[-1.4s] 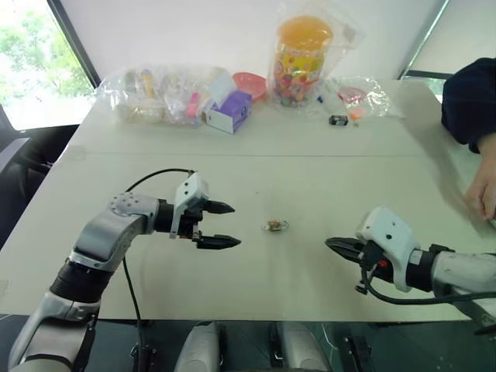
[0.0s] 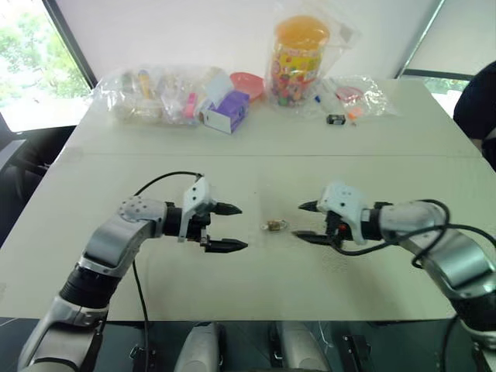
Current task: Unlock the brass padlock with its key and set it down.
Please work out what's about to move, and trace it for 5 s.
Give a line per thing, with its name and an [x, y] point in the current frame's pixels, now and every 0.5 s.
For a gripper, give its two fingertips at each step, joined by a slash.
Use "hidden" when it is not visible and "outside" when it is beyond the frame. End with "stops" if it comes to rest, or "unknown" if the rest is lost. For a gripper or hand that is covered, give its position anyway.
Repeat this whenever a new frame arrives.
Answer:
brass padlock: [277, 226] [277, 220] [278, 213] [278, 208] [277, 207] [280, 207] [279, 214] [278, 220] [279, 217] [276, 217] [274, 220]
small metal key: [264, 227] [264, 221] [264, 214] [263, 209] [261, 208] [265, 208] hidden hidden hidden hidden hidden
left gripper: [243, 212]/[248, 245] [244, 208]/[252, 240] [246, 204]/[255, 233] [251, 200]/[261, 227] [260, 208]/[263, 213] [265, 205]/[268, 209] [266, 203]/[272, 217] [267, 201]/[276, 224] [275, 210]/[280, 220] [273, 214]/[277, 220] [270, 215]/[275, 222]
right gripper: [298, 207]/[291, 232] [287, 204]/[282, 232] [280, 202]/[277, 221] [273, 201]/[273, 214] [271, 200]/[272, 214] [274, 200]/[274, 213] [273, 207]/[274, 220] [272, 213]/[274, 226] [273, 211]/[274, 224] [274, 198]/[275, 234] [278, 191]/[277, 202]

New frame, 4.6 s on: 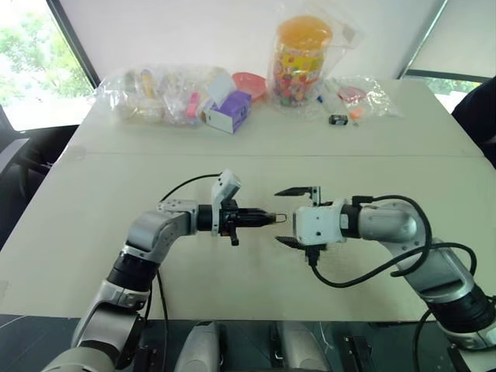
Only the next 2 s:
brass padlock: [275, 218] [274, 220] [276, 210] [274, 208] [297, 216]
left gripper: [272, 214]/[276, 220] [270, 215]/[274, 222] [272, 206]/[276, 212] [270, 202]/[275, 208] [294, 210]/[296, 215]
right gripper: [274, 195]/[275, 237] [279, 191]/[277, 194] [274, 200]/[274, 203] [305, 225]/[303, 227] [313, 227]/[311, 230]

